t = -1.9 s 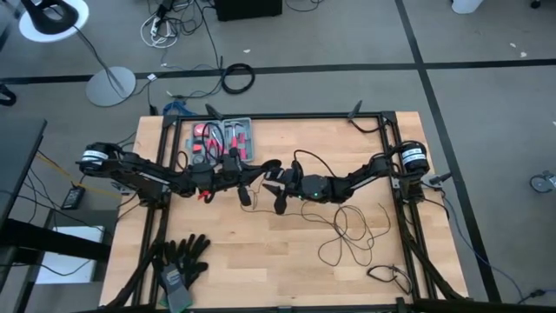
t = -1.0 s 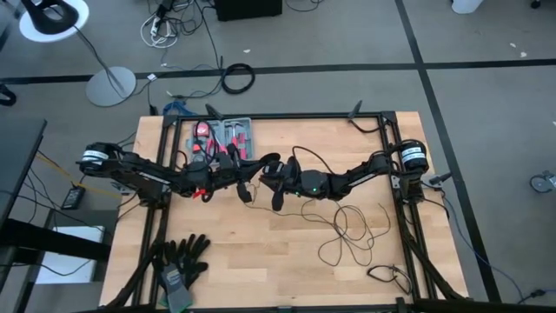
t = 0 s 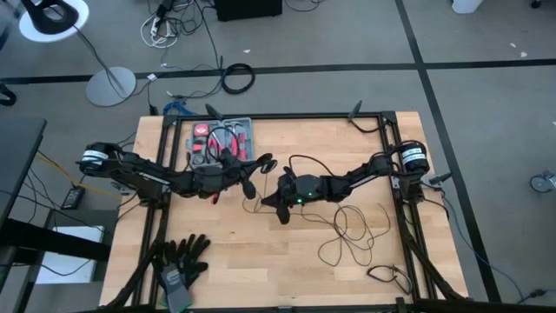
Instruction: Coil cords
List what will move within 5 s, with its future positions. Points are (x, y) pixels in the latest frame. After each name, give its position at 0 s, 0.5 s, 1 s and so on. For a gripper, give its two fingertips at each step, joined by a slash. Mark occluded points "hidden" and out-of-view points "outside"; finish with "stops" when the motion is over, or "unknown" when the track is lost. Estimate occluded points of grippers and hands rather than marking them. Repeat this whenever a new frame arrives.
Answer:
small black cord spool: (268, 165) (265, 176) (264, 183) (265, 185) (267, 184) (264, 177) (264, 169) (264, 166) stops
robot's left gripper: (260, 161)/(260, 161) (257, 169)/(257, 169) (260, 181)/(260, 181) (261, 181)/(261, 181) (262, 180)/(262, 180) (259, 172)/(259, 172) (256, 162)/(256, 162) (256, 160)/(256, 160) stops
robot's right gripper: (262, 204)/(262, 204) (263, 203)/(263, 203) (261, 190)/(261, 190) (265, 182)/(265, 182) (283, 186)/(283, 186) (271, 189)/(271, 189) (273, 191)/(273, 189) (279, 185)/(281, 182) (286, 184)/(288, 182) (277, 173)/(281, 167) (268, 173)/(272, 166)

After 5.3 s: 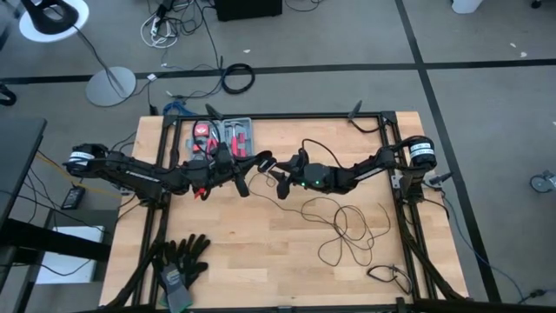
small black cord spool: (267, 163) (267, 161) (267, 161) (267, 161) (268, 161) (267, 165) (265, 174) (266, 178) (268, 179) (269, 177) (269, 172)
robot's left gripper: (258, 157)/(258, 157) (257, 154)/(257, 154) (258, 154)/(258, 154) (258, 155)/(258, 155) (259, 155)/(259, 155) (259, 159)/(259, 159) (260, 169)/(260, 169) (260, 171)/(260, 171) (263, 172)/(263, 172) (263, 170)/(263, 170) (264, 164)/(264, 164)
robot's right gripper: (269, 171)/(273, 165) (268, 171)/(271, 166) (267, 170)/(269, 167) (267, 169)/(268, 168) (266, 181)/(266, 181) (256, 185)/(256, 185) (255, 183)/(255, 183) (269, 175)/(269, 175) (280, 180)/(280, 179) (278, 184)/(279, 183) (278, 180)/(279, 179)

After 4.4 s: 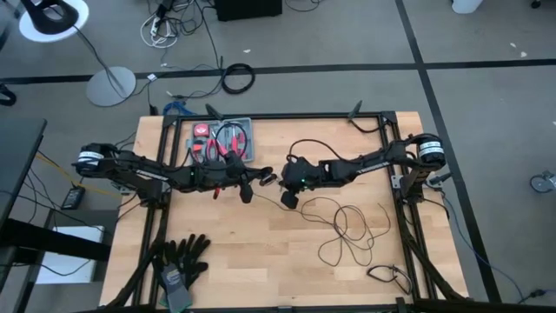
small black cord spool: (268, 178) (269, 173) (269, 168) (269, 164) (268, 163) (265, 161) (263, 161) (260, 172) (257, 181) stops
robot's left gripper: (263, 171)/(263, 171) (264, 165)/(264, 165) (264, 161)/(264, 161) (261, 157)/(261, 157) (261, 157)/(261, 157) (259, 153)/(259, 153) (254, 156)/(254, 156) (254, 167)/(254, 167) (256, 175)/(256, 175) stops
robot's right gripper: (280, 184)/(280, 184) (279, 181)/(279, 180) (279, 179)/(281, 177) (278, 174)/(279, 173) (278, 172)/(280, 170) (278, 174)/(278, 173) (254, 190)/(254, 190) (249, 193)/(249, 193) (249, 190)/(249, 190) (258, 189)/(258, 189) (271, 183)/(271, 182)

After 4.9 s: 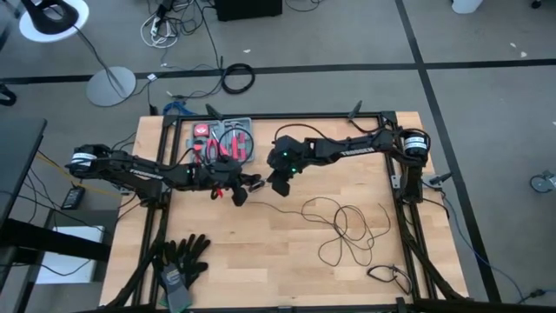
small black cord spool: (256, 185) (258, 179) (260, 173) (261, 170) (262, 169) (263, 167) (262, 162) (259, 161) stops
robot's left gripper: (253, 178)/(253, 178) (256, 175)/(256, 175) (254, 166)/(254, 166) (255, 162)/(255, 162) (256, 162)/(256, 162) (256, 161)/(256, 161) (255, 154)/(255, 154) (252, 156)/(252, 156) (253, 157)/(253, 157) (252, 159)/(252, 159) (249, 154)/(249, 154)
robot's right gripper: (269, 181)/(269, 180) (267, 184)/(269, 180) (273, 177)/(275, 174) (272, 174)/(275, 170) (271, 174)/(273, 170) (271, 170)/(271, 170) (261, 180)/(261, 180) (253, 180)/(253, 180) (250, 178)/(250, 178) (250, 176)/(250, 175) (263, 192)/(264, 187)

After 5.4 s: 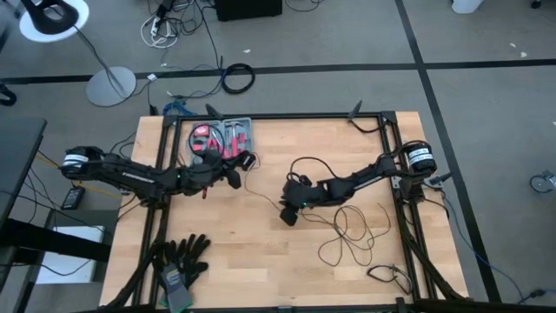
small black cord spool: (248, 162) (250, 161) (251, 162) (251, 160) (252, 160) (252, 160) (251, 159) (251, 162) (251, 165) (251, 169) (255, 181)
robot's left gripper: (241, 157)/(241, 157) (241, 156)/(241, 156) (243, 157)/(243, 157) (243, 156)/(243, 156) (244, 155)/(244, 155) (244, 155)/(244, 155) (243, 155)/(243, 155) (242, 151)/(242, 151) (242, 157)/(242, 157) (246, 164)/(246, 164) (252, 179)/(252, 179)
robot's right gripper: (279, 202)/(281, 198) (261, 188)/(263, 185) (254, 180)/(258, 174) (247, 180)/(252, 172) (248, 176)/(251, 171) (245, 183)/(245, 183) (248, 192)/(248, 192) (249, 204)/(249, 204) (241, 206)/(241, 206) (241, 204)/(241, 204) (257, 187)/(257, 187)

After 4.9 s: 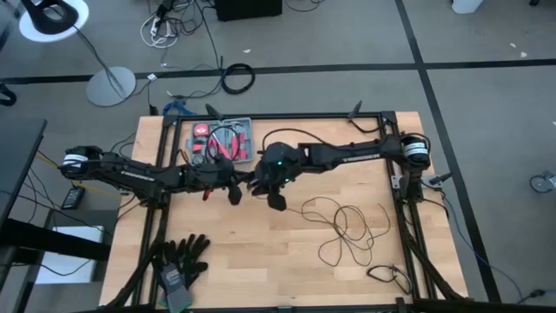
small black cord spool: (255, 181) (257, 183) (259, 178) (258, 170) (258, 167) (258, 165) (258, 165) (269, 173) stops
robot's left gripper: (251, 175)/(251, 175) (254, 180)/(254, 180) (254, 167)/(254, 167) (252, 162)/(252, 162) (252, 159)/(252, 159) (251, 158)/(251, 158) (250, 159)/(250, 159) (263, 168)/(263, 168) (266, 167)/(266, 167) stops
robot's right gripper: (254, 193)/(254, 193) (269, 180)/(269, 180) (265, 187)/(265, 186) (274, 189)/(276, 186) (275, 185)/(275, 185) (279, 183)/(279, 183) (297, 188)/(297, 188) (285, 189)/(288, 186) (283, 183)/(288, 177) (277, 184)/(280, 180) (268, 193)/(268, 193)

